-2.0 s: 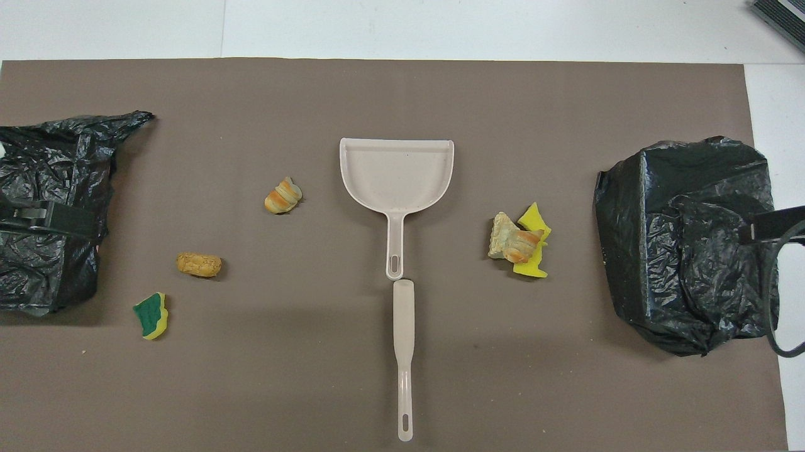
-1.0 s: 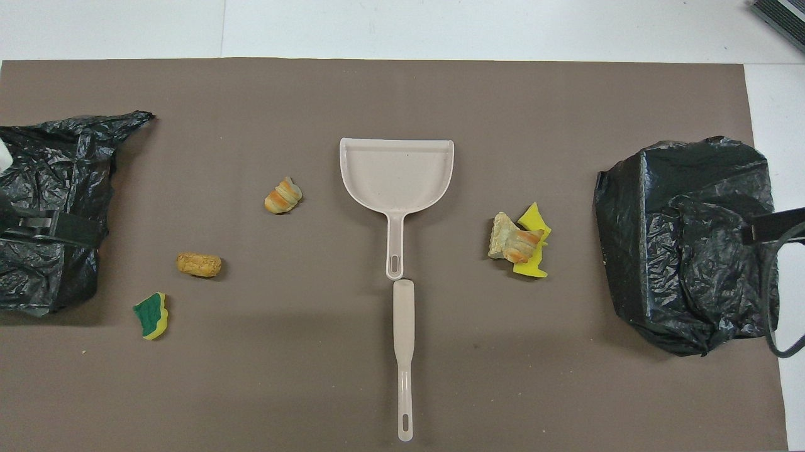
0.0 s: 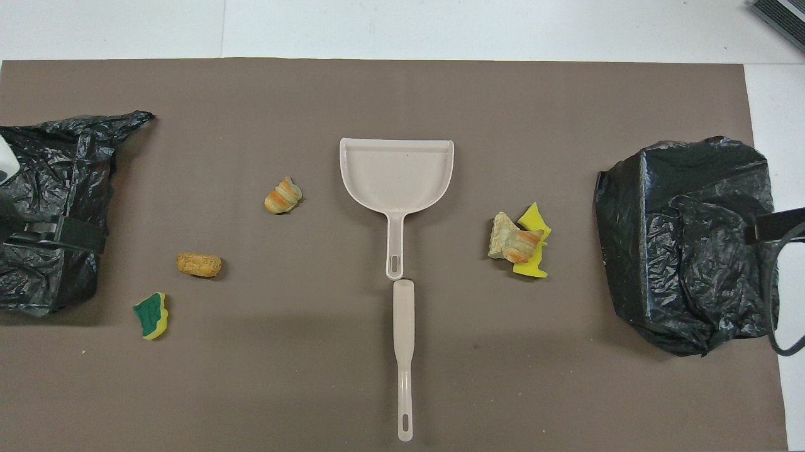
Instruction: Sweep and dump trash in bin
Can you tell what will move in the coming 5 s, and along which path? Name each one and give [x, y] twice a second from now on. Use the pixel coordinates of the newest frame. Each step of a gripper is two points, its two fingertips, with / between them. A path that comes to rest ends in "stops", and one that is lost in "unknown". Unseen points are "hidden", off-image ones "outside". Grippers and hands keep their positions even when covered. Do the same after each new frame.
beige hand brush: [404, 358] [404, 358] [404, 358] [404, 358] [404, 358] [404, 358] [391, 354] [333, 336] [241, 305] [146, 309] [128, 342]
robot's left gripper: [96, 244]/[25, 240] [173, 261]/[107, 254] [305, 284]/[246, 279] [401, 338]/[348, 332] [426, 374]/[377, 370] [422, 388]/[387, 386] [397, 379]/[384, 379] [346, 367]/[333, 369] [262, 332]/[248, 338] [169, 330]/[155, 339] [154, 364]/[139, 372]
robot's right gripper: outside/[751, 235] outside/[744, 237] [804, 239]/[732, 238] [799, 242]/[728, 241] [790, 250]/[720, 249] [790, 251]/[720, 250] [791, 251]/[720, 251] [757, 242]/[685, 240] [603, 206]/[541, 199] [486, 203]/[433, 197] [419, 226]/[373, 222]

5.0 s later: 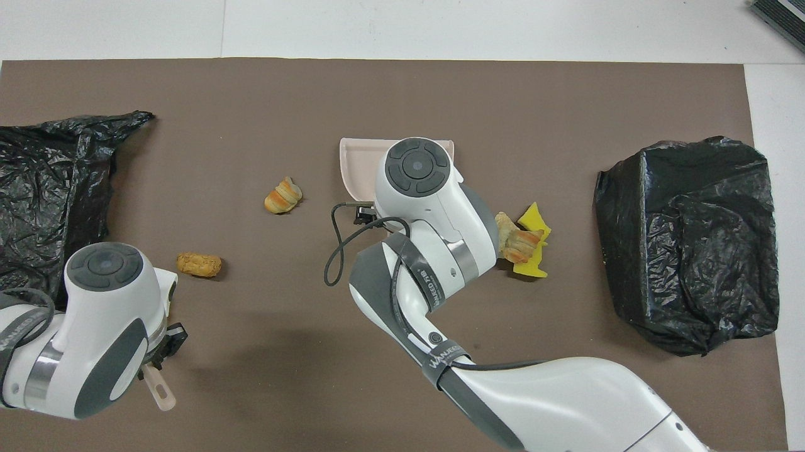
beige dustpan: [396, 196] [396, 196] [391, 192] [420, 169] [411, 220] [382, 236] stops
beige hand brush: [128, 342] [171, 322] [198, 286] [174, 267] [167, 267] [190, 260] [256, 271] [319, 292] [309, 265] [269, 229] [291, 240]
small striped croissant: [283, 196] [283, 196] [283, 196] [283, 196] [283, 196] [283, 196] [299, 189] [314, 182] [314, 182] [314, 182] [341, 196]
brown fried nugget: [199, 265] [202, 261] [222, 232] [225, 226] [225, 226] [234, 217] [276, 207] [299, 205] [299, 205] [300, 206] [329, 223]
green and yellow sponge piece: hidden [194, 293] [220, 261] [216, 257] [211, 259] [228, 251] [285, 249] [342, 268] [334, 260] [324, 266] [337, 267]
robot's left gripper: [154, 364]/[139, 372] [188, 347]/[175, 355] [217, 309]/[204, 315] [184, 297]/[170, 300] [170, 297]/[156, 298] [194, 287]/[181, 289] [259, 297]/[246, 298] [334, 327]/[321, 327] [313, 293]/[300, 295] [274, 257]/[262, 259] [289, 258]/[277, 257]
robot's right gripper: [419, 226]/[373, 222] [416, 242]/[377, 240] [403, 245]/[387, 246] [474, 224]/[461, 233] [481, 240]/[475, 255] [448, 250]/[443, 264] [441, 254]/[435, 269] stops

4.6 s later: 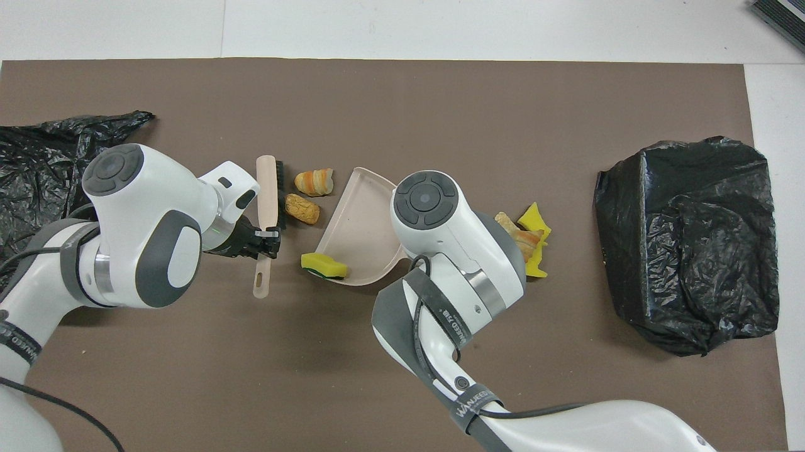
beige dustpan: [379, 234] [379, 233] [380, 232] [380, 232] [439, 196] [591, 208] [737, 222] [748, 238] [758, 253] stops
beige hand brush: [268, 225] [301, 247] [333, 269] [284, 234] [263, 231] [299, 284] [332, 336] [335, 343] [338, 349] stops
small striped croissant: [314, 182] [352, 202] [389, 222] [389, 221] [452, 183] [594, 195] [731, 207] [708, 216] [679, 226] [662, 231] [662, 231]
brown fried nugget: [302, 208] [340, 229] [379, 249] [377, 249] [435, 215] [588, 230] [733, 246] [710, 253] [686, 261] [678, 269] [678, 270]
green and yellow sponge piece: [324, 266] [341, 267] [358, 269] [338, 266] [389, 229] [544, 247] [693, 265] [722, 284] [746, 300] [737, 290] hidden
robot's left gripper: [272, 251]/[260, 253] [306, 273]/[293, 271] [328, 297]/[315, 293] [281, 263]/[269, 261] [266, 258]/[253, 259] [311, 296]/[298, 298] [343, 363]/[330, 365] [351, 367]/[328, 371] [316, 292]/[265, 300] [236, 239]/[180, 245] [145, 227]/[82, 228]
robot's right gripper: [441, 255]/[435, 270] [441, 256]/[434, 270] [441, 256]/[434, 270] [442, 255]/[435, 270] [504, 231]/[494, 245] [654, 219]/[646, 236] outside outside outside outside outside

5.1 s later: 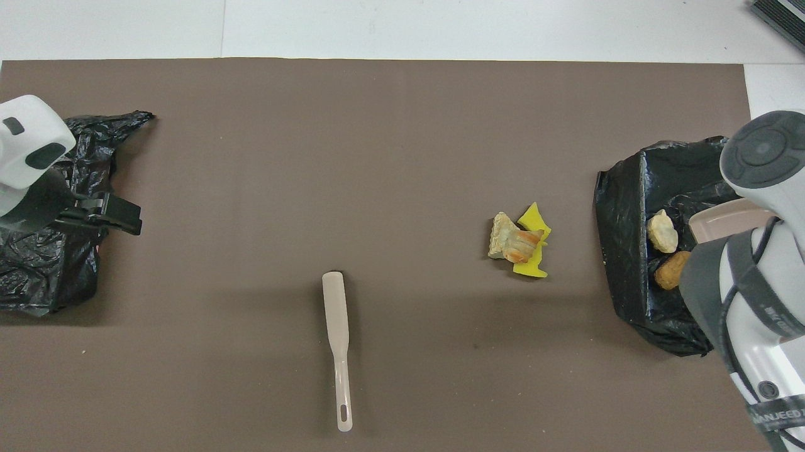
beige dustpan: [756, 256] [763, 272] hidden [770, 276] [728, 256] [617, 219] [508, 185] [423, 166] [354, 154] [351, 159] [350, 161]
robot's left gripper: [134, 226]/[70, 226] [115, 213]/[50, 211] [100, 213]/[32, 212] [100, 213]/[32, 212] [100, 213]/[33, 212] [100, 213]/[33, 212] [100, 213]/[33, 212] [100, 213]/[33, 213] [100, 213]/[33, 213] [105, 214]/[38, 213] [140, 235]/[79, 232]
robot's right gripper: outside outside outside outside outside [698, 278]/[682, 297] [554, 255]/[533, 262] [417, 210]/[399, 212] [364, 208]/[348, 208] [360, 212]/[345, 212] [375, 212]/[327, 212]

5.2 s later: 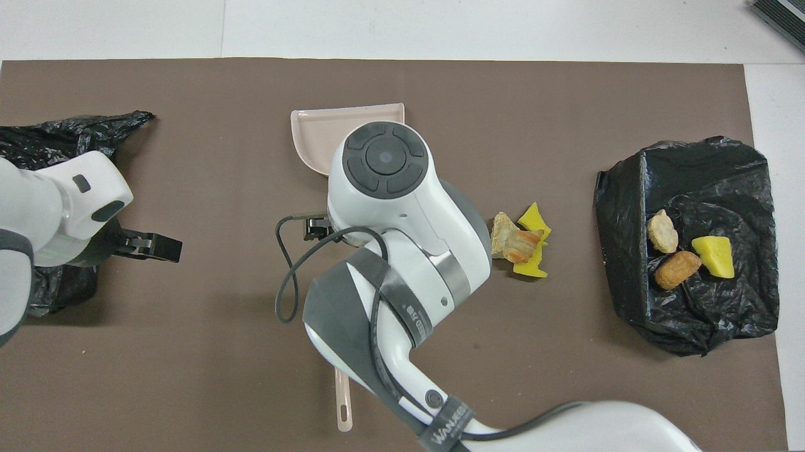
beige dustpan: [350, 162] [350, 162] [350, 162] [350, 162] [350, 162] [350, 162] [340, 150] [336, 157] [337, 187] [356, 214] [386, 247]
beige hand brush: [338, 349] [338, 349] [338, 349] [338, 349] [340, 349] [361, 339] [443, 319] [539, 284] [588, 276] [539, 282] [482, 279]
pale pastry wedge: [503, 236] [503, 236] [503, 236] [503, 236] [503, 236] [503, 236] [503, 236] [503, 236] [502, 236] [483, 237] [430, 243]
golden pastry piece: [522, 246] [522, 246] [522, 246] [522, 246] [522, 246] [522, 246] [522, 246] [522, 246] [520, 246] [501, 248] [450, 249]
yellow sponge piece: [533, 223] [533, 223] [533, 223] [533, 223] [533, 223] [533, 223] [533, 223] [533, 223] [531, 223] [508, 221] [449, 221]
yellow sponge piece: [531, 261] [531, 261] [531, 261] [531, 261] [531, 261] [531, 261] [531, 261] [531, 261] [529, 261] [509, 262] [456, 263]
robot's left gripper: [175, 254]/[117, 248] [208, 250]/[151, 244] [264, 213]/[210, 209] [341, 195]/[293, 195] [366, 202]/[321, 204] [365, 201]/[334, 204] [348, 193]/[333, 194] [308, 201]/[293, 194] [274, 218]/[266, 205] [305, 235]/[300, 220] [330, 269]/[328, 253]
robot's right gripper: [382, 235]/[328, 237] [368, 336]/[316, 347] [373, 367]/[326, 380] [368, 373]/[331, 385] [355, 375]/[342, 379] [373, 366]/[359, 370] [447, 356]/[433, 359] [567, 300]/[552, 301] [607, 306]/[592, 307] [553, 307]/[540, 308] [489, 304]/[477, 305]

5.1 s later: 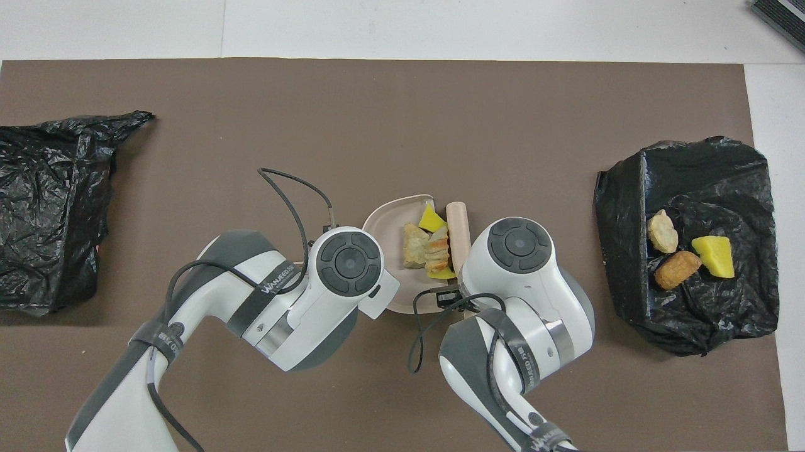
beige dustpan: [395, 256] [388, 255] [370, 237] [320, 210] [225, 190] [150, 182] [52, 192] [8, 205] hidden hidden hidden
beige hand brush: [465, 279] [436, 271] [488, 289] [430, 345] [392, 354] stops
pale pastry wedge: [415, 245] [390, 240] [362, 225] [317, 200] [226, 177] [151, 172] [83, 175] hidden [4, 193] [15, 198] [26, 202]
golden pastry piece: [435, 250] [393, 255] [395, 247] [351, 221] [248, 202] [167, 201] [60, 211] [5, 220] [20, 218] [33, 227] [45, 235]
yellow sponge piece: [433, 221] [406, 220] [398, 202] [353, 172] [260, 142] [179, 134] [72, 143] [19, 152] [15, 167] [24, 166] [33, 164]
yellow sponge piece: [440, 264] [412, 261] [415, 237] [372, 210] [267, 185] [184, 180] [77, 187] [14, 202] [19, 208] [45, 205] [50, 205]
robot's left gripper: [333, 273]/[331, 257] [337, 268]/[337, 252] [306, 245]/[306, 230] [253, 220]/[252, 204] [158, 202]/[159, 184] [81, 201]/[81, 183] outside outside outside outside outside
robot's right gripper: [475, 304]/[462, 305] [435, 304]/[421, 306] [503, 326]/[488, 329] [449, 376]/[434, 379] [404, 383]/[390, 384] [396, 387]/[383, 388] [402, 383]/[376, 384] [429, 311]/[378, 306] [501, 241]/[449, 229] [610, 202]/[551, 190] [747, 212]/[678, 200]

